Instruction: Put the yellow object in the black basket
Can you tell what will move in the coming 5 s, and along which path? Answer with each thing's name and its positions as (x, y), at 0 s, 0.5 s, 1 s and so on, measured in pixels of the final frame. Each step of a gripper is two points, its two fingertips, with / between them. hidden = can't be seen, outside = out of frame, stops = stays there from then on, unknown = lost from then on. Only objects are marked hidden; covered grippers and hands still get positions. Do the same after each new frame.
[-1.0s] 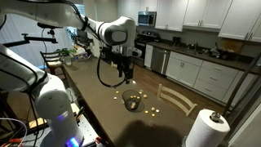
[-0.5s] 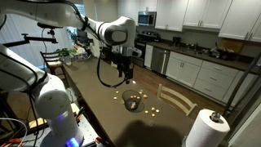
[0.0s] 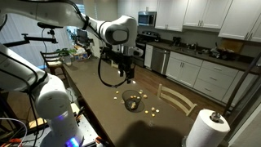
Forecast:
gripper: (129, 83)/(122, 77) (142, 81)/(134, 74) (145, 83)/(137, 78) (147, 86)/(139, 81) (156, 90)/(147, 85) (161, 93)/(152, 88) (158, 101)/(150, 95) (156, 107)/(149, 100) (157, 110)/(149, 104) (159, 111)/(151, 106) (161, 105)/(156, 102)

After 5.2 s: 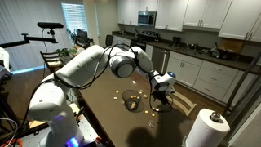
small yellow candy: (153, 109) (153, 109) (153, 109) (153, 109) (153, 109) (153, 109) (153, 109) (152, 109) (151, 106) (149, 102) (141, 100)
gripper: (161, 106)/(155, 101) (160, 107)/(152, 101) (159, 108)/(151, 102) (158, 109)/(151, 103) (157, 109)/(152, 104) (157, 111)/(150, 105) (154, 111)/(150, 108) (153, 110)/(151, 108) (153, 108)/(151, 106) (151, 102)/(149, 101) (143, 97)/(141, 96)

